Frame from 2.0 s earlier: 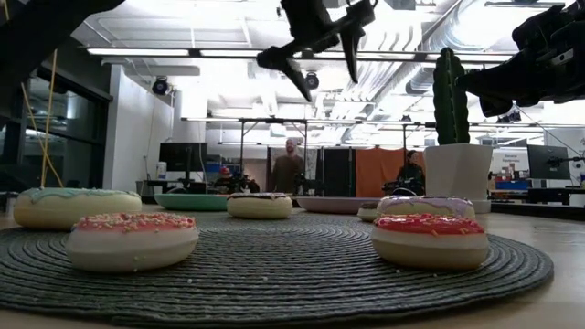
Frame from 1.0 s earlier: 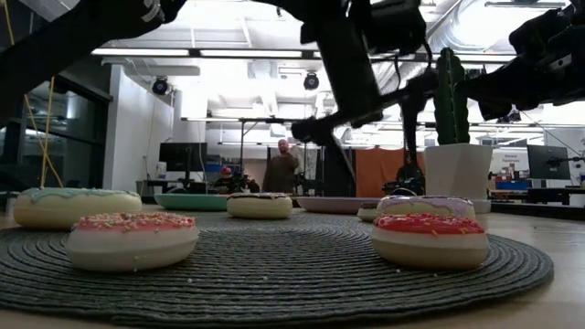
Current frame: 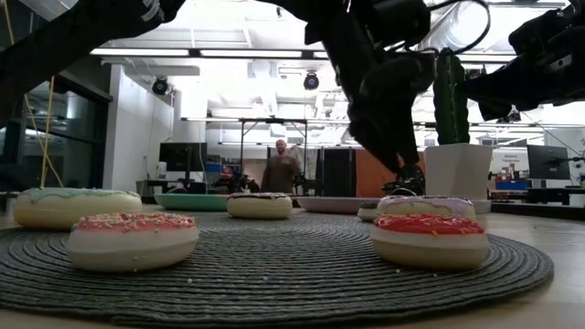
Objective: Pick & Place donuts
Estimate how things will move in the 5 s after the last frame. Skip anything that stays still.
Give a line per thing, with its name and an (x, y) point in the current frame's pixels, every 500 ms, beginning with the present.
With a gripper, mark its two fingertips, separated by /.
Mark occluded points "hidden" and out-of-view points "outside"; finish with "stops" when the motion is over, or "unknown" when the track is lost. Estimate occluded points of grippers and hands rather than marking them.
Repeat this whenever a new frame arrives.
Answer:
small chocolate donut: (381, 213) (381, 213) (381, 213) (381, 213) (381, 213) (382, 213) (383, 212) (385, 212) (364, 190) (342, 168) (322, 146)
pink sprinkled donut: (133, 242) (133, 242) (133, 242) (133, 242) (133, 242) (134, 242) (135, 242) (137, 242) (147, 242) (156, 241) (164, 240)
red sprinkled donut: (430, 241) (430, 241) (430, 241) (430, 241) (430, 241) (430, 241) (432, 242) (433, 242) (437, 241) (440, 240) (442, 239)
robot's left gripper: (395, 173)/(410, 165) (409, 167)/(397, 171) (414, 167)/(383, 172) (407, 200)/(372, 207) (394, 207)/(361, 214) (394, 219)/(359, 226) (390, 221)/(362, 226) (387, 222)/(366, 226) (382, 209)/(367, 213) (366, 169)/(363, 167) (320, 156)/(322, 145)

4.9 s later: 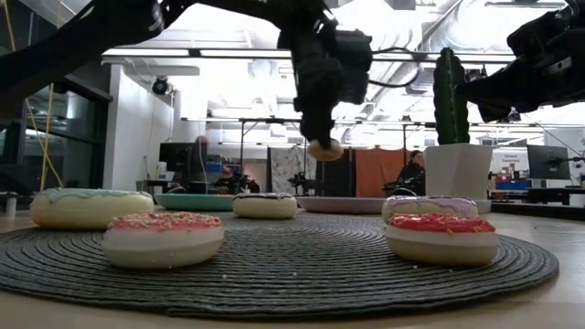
small chocolate donut: (325, 150) (307, 133) (281, 131) (255, 131) (245, 113) (236, 96) (220, 117) (203, 147) (186, 178) hidden hidden
robot's left gripper: (323, 160)/(325, 150) (303, 145)/(308, 132) (275, 140)/(286, 132) (245, 142)/(262, 144) (240, 144)/(257, 147) (224, 105)/(241, 105) (189, 119)/(208, 122) (183, 171)/(206, 172) (169, 186)/(193, 188) (166, 187)/(201, 189) (195, 177)/(227, 174)

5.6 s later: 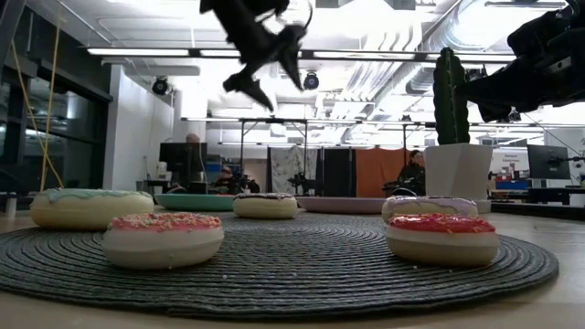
robot's left gripper: (273, 112)/(300, 95) (296, 86)/(322, 55) (294, 81)/(321, 39) (193, 105)/(248, 70) (153, 153)/(169, 110) (175, 180)/(120, 140) (199, 179)/(157, 170) (210, 182)/(136, 171) (195, 222)/(75, 246) (214, 221)/(104, 251) (222, 243)/(114, 281)

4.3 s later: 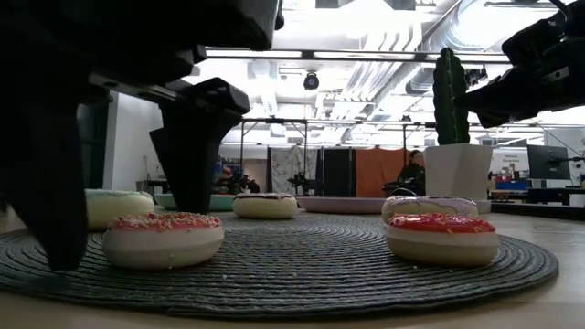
pink sprinkled donut: (164, 240) (164, 242) (165, 241) (165, 205) (165, 161) (179, 127) (250, 133) (255, 147) (229, 169) (223, 188) (222, 196)
red sprinkled donut: (442, 239) (446, 240) (446, 240) (441, 240) (435, 240) stops
robot's left gripper: (200, 223)/(85, 254) (220, 242)/(103, 282) (210, 248)/(124, 277) (192, 247)/(117, 268) (159, 238)/(66, 246) (202, 150)/(204, 112) (267, 146)/(308, 123) (239, 161)/(263, 159) (222, 174)/(238, 177) (214, 195)/(228, 198) (218, 202)/(230, 206)

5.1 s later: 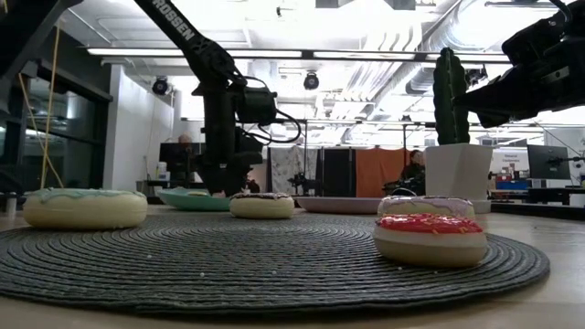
robot's left gripper: (217, 203)/(230, 207) (219, 200)/(235, 206) (229, 172)/(243, 178) (256, 139)/(271, 140) (290, 119)/(305, 105) (317, 97)/(338, 65) (361, 102)/(383, 59) (412, 110)/(414, 70) (437, 149)/(412, 144) (457, 183)/(422, 207) (455, 215)/(411, 249)

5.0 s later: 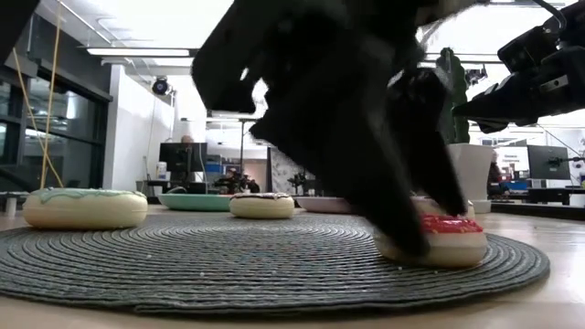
red sprinkled donut: (431, 240) (433, 241) (430, 241) (427, 237) (426, 191) (391, 103) (347, 54) (287, 85) (237, 121) (207, 167) (201, 186)
robot's left gripper: (458, 210)/(417, 243) (460, 235)/(425, 274) (443, 240)/(421, 272) (430, 251)/(418, 269) (434, 205)/(437, 204) (414, 98)/(433, 68) (325, 67)/(336, 55) (267, 82)/(276, 82) (234, 130)/(244, 133) (193, 183)/(204, 186) (197, 190)/(207, 192)

